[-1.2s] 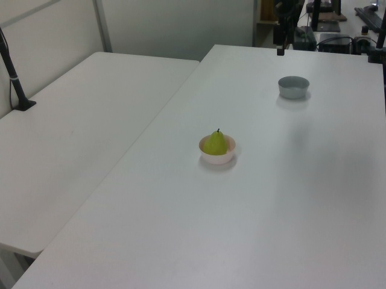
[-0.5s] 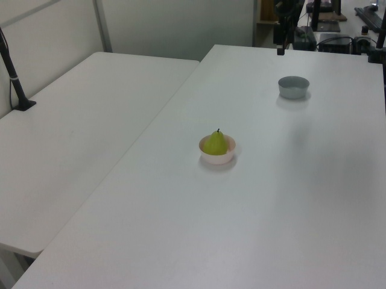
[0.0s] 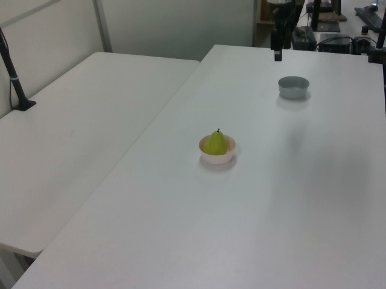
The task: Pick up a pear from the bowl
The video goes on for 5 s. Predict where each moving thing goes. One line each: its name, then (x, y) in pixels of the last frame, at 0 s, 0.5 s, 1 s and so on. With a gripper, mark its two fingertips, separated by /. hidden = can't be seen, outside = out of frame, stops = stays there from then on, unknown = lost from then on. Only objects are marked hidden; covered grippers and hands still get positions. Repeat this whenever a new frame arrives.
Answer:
green pear: (215, 146) (215, 146) (215, 146) (215, 146) (215, 146) (214, 147) (213, 147) (214, 132) (225, 98) (255, 77) (267, 81)
gripper: (287, 50)/(278, 62) (266, 65)/(258, 78) (238, 99)/(226, 113) (231, 126)/(220, 142) (225, 139)/(214, 155) (222, 141)/(211, 157) (221, 142)/(211, 156) (215, 130)/(204, 143) (232, 94)/(222, 105) (263, 70)/(257, 79) (272, 78)/(268, 88)

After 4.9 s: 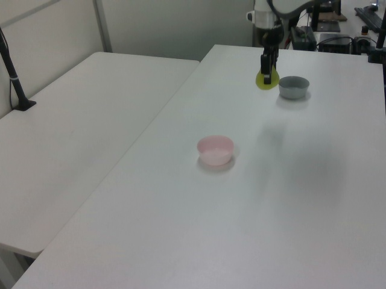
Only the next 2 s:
green pear: (267, 78) (264, 98) (261, 116) stops
gripper: (273, 74)/(268, 84) (268, 95)/(265, 105) (265, 110)/(262, 122) (265, 108)/(262, 122) (272, 78)/(267, 91)

